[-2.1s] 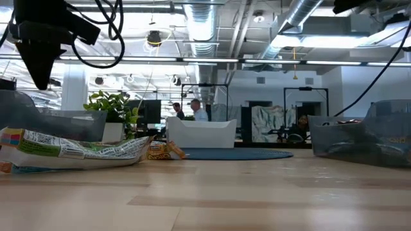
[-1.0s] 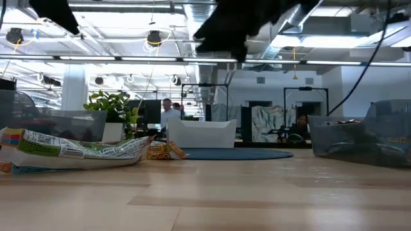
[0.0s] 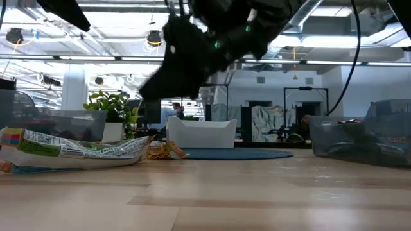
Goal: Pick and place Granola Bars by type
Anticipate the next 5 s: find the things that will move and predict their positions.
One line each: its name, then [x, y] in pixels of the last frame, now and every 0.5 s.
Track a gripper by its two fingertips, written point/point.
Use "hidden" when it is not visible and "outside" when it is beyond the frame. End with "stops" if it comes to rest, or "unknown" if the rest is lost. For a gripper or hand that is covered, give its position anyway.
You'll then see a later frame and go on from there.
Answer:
orange snack bag: [145, 150] [145, 150] [145, 150] [147, 151] [148, 150] [153, 134] [159, 109] [216, 76] [281, 49] [340, 33] [376, 67]
robot's left gripper: [89, 31]/[89, 28] [89, 31]/[89, 28] [90, 30]/[91, 26] [90, 30]/[91, 26] [90, 29]/[91, 26] [90, 29]/[91, 26] [89, 30]/[90, 27] [89, 30]/[90, 27] [91, 29]/[92, 26] [96, 24]/[98, 22] [98, 23]/[100, 20]
robot's right gripper: [141, 93]/[144, 99] [135, 129]/[140, 132] [142, 135]/[150, 135] [148, 144]/[154, 143] [152, 146]/[155, 145] [140, 130]/[142, 131] [157, 114]/[158, 115] [220, 68]/[220, 69] [285, 49]/[284, 50] [334, 20]/[334, 21] [374, 73]/[374, 73]

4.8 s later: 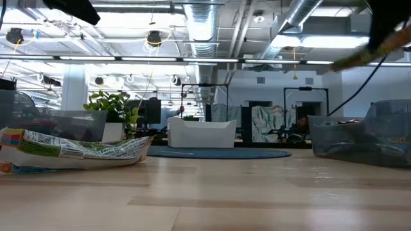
orange snack bag: [375, 51] [376, 90] [378, 116] [379, 137] stops
light blue Cheetos bag: [72, 152] [72, 152] [72, 152] [72, 152] [72, 152] [75, 153] [94, 155] [131, 154] [167, 154] [179, 153] [178, 153]
robot's left gripper: [97, 24]/[99, 21] [99, 22]/[101, 18] [95, 24]/[96, 18] [101, 10]/outside [84, 47]/[73, 31] [34, 125]/outside [31, 148]/outside [52, 155]/[38, 158] [160, 128]/[159, 126] [178, 62]/[177, 56] outside
robot's right gripper: [371, 49]/[371, 49] [373, 88]/[374, 88] [350, 82]/[356, 85] [304, 43]/[303, 52] [295, 40]/[290, 48] [305, 45]/[296, 52] [314, 39]/[305, 48] [320, 35]/[310, 44] [323, 41]/[313, 50] [292, 15]/[282, 28] [213, 25]/[210, 44]

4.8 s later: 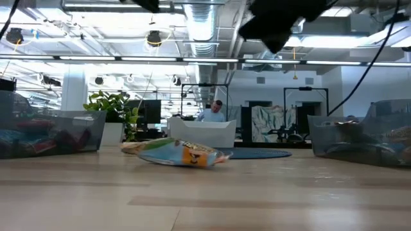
light blue Cheetos bag: [177, 153] [180, 153] [181, 153] [182, 154] [185, 154] [187, 145] [200, 120] [262, 68] [335, 66] [361, 89] [368, 106]
robot's left gripper: [160, 14]/[158, 7] outside [92, 9]/outside [84, 19]/[74, 9] [89, 22]/[82, 14] [91, 25]/[85, 17] [92, 27]/[85, 21] [92, 31]/[86, 24] [95, 34]/[90, 28] [96, 33]/[91, 28] [91, 33]/[85, 27]
robot's right gripper: [249, 15]/[240, 34] [175, 51]/[178, 69] [158, 96]/[171, 105] [162, 132]/[176, 137] [174, 154]/[186, 156] [190, 160]/[197, 160] [183, 126]/[187, 128] [261, 75]/[263, 76] [333, 72]/[335, 71] [358, 97]/[361, 96] [360, 98]/[369, 93]

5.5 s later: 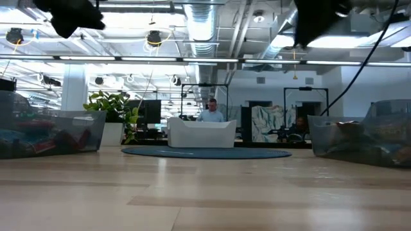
robot's left gripper: [104, 25]/[102, 17] [121, 24]/[122, 20] [137, 10]/[137, 5] [131, 27]/[130, 22] [123, 46]/[122, 41] [124, 52]/[123, 48] [122, 49]/[121, 44] [122, 51]/[120, 47] [121, 64]/[120, 59] [119, 73]/[116, 71] [117, 51]/[114, 47]
robot's right gripper: [295, 50]/[303, 51] [280, 14]/[286, 13] [284, 13]/[283, 18] [296, 14]/[295, 19] [294, 13]/[293, 18] [313, 27]/[311, 34] [323, 47]/[321, 54] [320, 59]/[318, 67] [319, 60]/[317, 68] [326, 57]/[321, 63] [331, 52]/[324, 57]

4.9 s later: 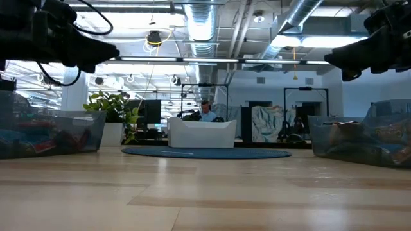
robot's left gripper: [119, 53]/[116, 49] [108, 52]/[105, 49] [105, 49]/[100, 45] stops
robot's right gripper: [332, 53]/[324, 58] [333, 49]/[326, 55] [340, 49]/[332, 55] [336, 41]/[327, 46] [331, 50]/[323, 53] [334, 49]/[325, 53] stops

